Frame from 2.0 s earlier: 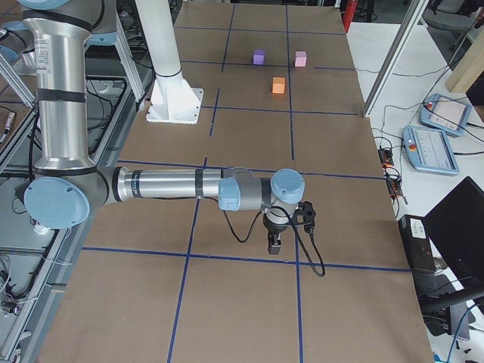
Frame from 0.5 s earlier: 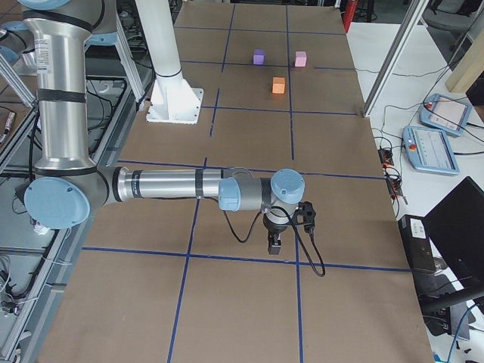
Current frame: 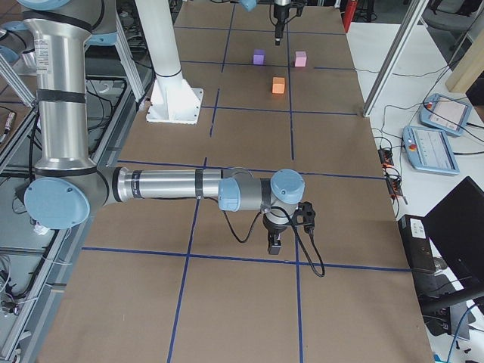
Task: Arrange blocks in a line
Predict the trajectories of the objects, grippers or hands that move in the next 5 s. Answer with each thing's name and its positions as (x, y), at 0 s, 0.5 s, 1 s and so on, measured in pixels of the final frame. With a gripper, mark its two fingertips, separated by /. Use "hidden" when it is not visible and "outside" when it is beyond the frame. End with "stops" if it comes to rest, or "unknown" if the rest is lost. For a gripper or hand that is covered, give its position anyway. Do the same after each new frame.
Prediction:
orange block: (278, 85) (278, 85) (278, 85) (278, 85) (278, 85) (278, 86) (278, 86) (279, 82) (282, 66) (283, 56) (281, 53)
right gripper: (278, 45)/(278, 40) (279, 58)/(280, 53) (281, 71)/(281, 65) (282, 81)/(282, 75) (280, 84)/(280, 78) (277, 89)/(278, 83) (277, 89)/(278, 84) (278, 85)/(278, 81) (280, 70)/(281, 65) (281, 59)/(282, 55) (280, 57)/(280, 53)

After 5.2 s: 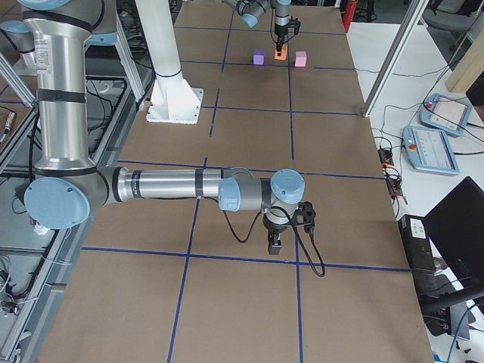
right gripper: (279, 56)/(280, 51) (279, 57)/(280, 52) (278, 57)/(279, 53) (278, 58)/(279, 53) (278, 58)/(278, 54) (278, 59)/(278, 53) (278, 59)/(278, 53) (286, 43)/(286, 37) (293, 15)/(293, 10) outside outside

